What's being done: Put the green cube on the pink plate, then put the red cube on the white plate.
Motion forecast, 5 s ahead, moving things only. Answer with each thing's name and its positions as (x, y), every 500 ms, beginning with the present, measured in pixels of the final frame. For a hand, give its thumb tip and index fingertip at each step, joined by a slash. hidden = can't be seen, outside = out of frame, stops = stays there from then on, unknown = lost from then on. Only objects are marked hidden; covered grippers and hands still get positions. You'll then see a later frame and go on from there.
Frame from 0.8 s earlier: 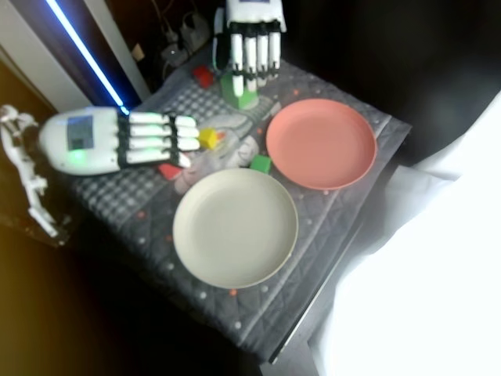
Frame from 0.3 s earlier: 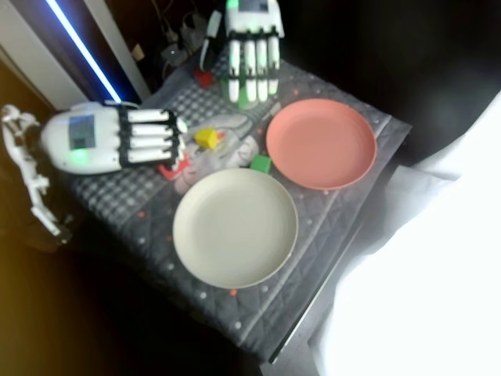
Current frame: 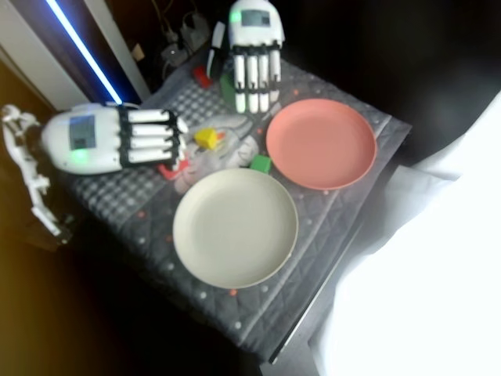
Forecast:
large green cube: (240, 91) (240, 91) (255, 70) (284, 75) (314, 98) (312, 131) (306, 141) stops
red cube: (173, 165) (173, 165) (173, 165) (173, 165) (173, 165) (173, 165) (173, 165) (173, 165) hidden hidden (200, 170)
left robot hand: (153, 124)/(186, 131) (154, 125)/(186, 131) (155, 125)/(186, 131) (156, 126)/(187, 132) (157, 128)/(187, 133) (157, 130)/(186, 135) (159, 130)/(190, 133) (164, 136)/(198, 133) (166, 150)/(199, 144) (176, 155)/(207, 145) (189, 156)/(217, 143)
right robot hand: (209, 78)/(241, 110) (222, 83)/(248, 115) (238, 61)/(268, 88) (265, 70)/(300, 92) (292, 95)/(337, 115) (291, 111)/(356, 134) (263, 92)/(337, 103) (242, 70)/(308, 65) (237, 63)/(300, 53) (239, 61)/(300, 47) (241, 60)/(301, 42)

